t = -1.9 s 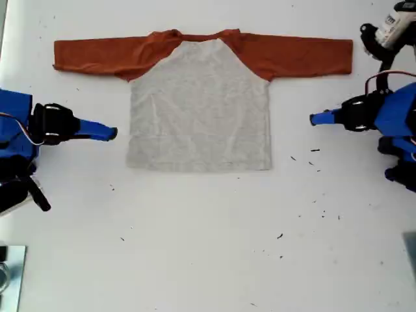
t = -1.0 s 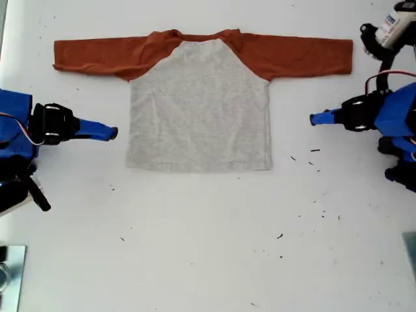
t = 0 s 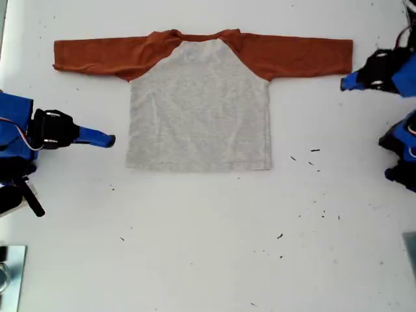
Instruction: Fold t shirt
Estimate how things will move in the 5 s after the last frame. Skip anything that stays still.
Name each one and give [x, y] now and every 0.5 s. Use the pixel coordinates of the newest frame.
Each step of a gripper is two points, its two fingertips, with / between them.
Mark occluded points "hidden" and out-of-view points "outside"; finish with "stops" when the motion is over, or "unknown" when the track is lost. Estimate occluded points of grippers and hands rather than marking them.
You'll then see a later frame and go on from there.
grey T-shirt with rust-orange sleeves: [202, 92] [202, 92] [202, 92] [204, 92] [210, 91] [202, 93] [199, 94] stops
robot's left gripper: [110, 147]/[111, 147] [111, 147]/[112, 147] [111, 147]/[112, 147] [111, 147]/[112, 147] [111, 147]/[112, 147] [111, 147]/[112, 147] [111, 147]/[113, 147] [110, 148]/[110, 148] [84, 80]/[84, 80] [59, 45]/[76, 33] [66, 69]/[81, 58]
robot's right gripper: [350, 85]/[347, 85] [387, 14]/[357, 14] [377, 29]/[342, 30] [360, 50]/[345, 51] [349, 29]/[346, 29] [225, 83]/[213, 90] [291, 62]/[286, 64] [327, 115]/[325, 115] [322, 112]/[320, 113] stops

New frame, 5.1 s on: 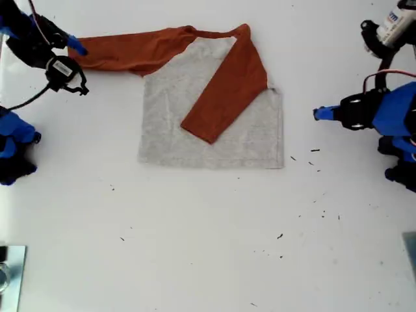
grey T-shirt with rust-orange sleeves: [198, 95] [193, 95] [201, 100] [209, 105] [209, 105] [209, 105] [209, 105] [209, 105] [215, 113] [212, 153] [205, 124]
robot's left gripper: [70, 70]/[83, 60] [73, 57]/[73, 56] [190, 97]/[196, 97] [160, 71]/[167, 70] [106, 116]/[106, 116] [118, 125]/[129, 123] [137, 142]/[159, 144] [142, 151]/[160, 153] [154, 158]/[155, 158] [148, 218]/[149, 219] [153, 124]/[155, 124]
robot's right gripper: [321, 114]/[318, 114] [321, 114]/[318, 115] [321, 114]/[318, 115] [321, 114]/[319, 115] [322, 115]/[319, 115] [309, 114]/[284, 118] [290, 128]/[266, 133] [284, 142]/[267, 146] [279, 149]/[276, 149] [297, 183]/[295, 184] [265, 82]/[263, 83]

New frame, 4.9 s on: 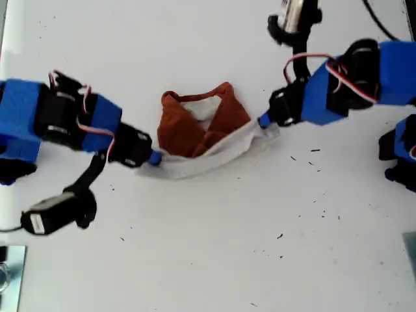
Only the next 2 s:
grey T-shirt with rust-orange sleeves: [205, 135] [204, 96] stops
robot's left gripper: [153, 158]/[154, 159] [131, 78]/[157, 73] [107, 86]/[122, 77] [109, 159]/[114, 157] [108, 164]/[112, 164]
robot's right gripper: [267, 116]/[265, 117] [276, 37]/[262, 32] [322, 57]/[312, 52] [325, 121]/[323, 120] [325, 121]/[322, 122]

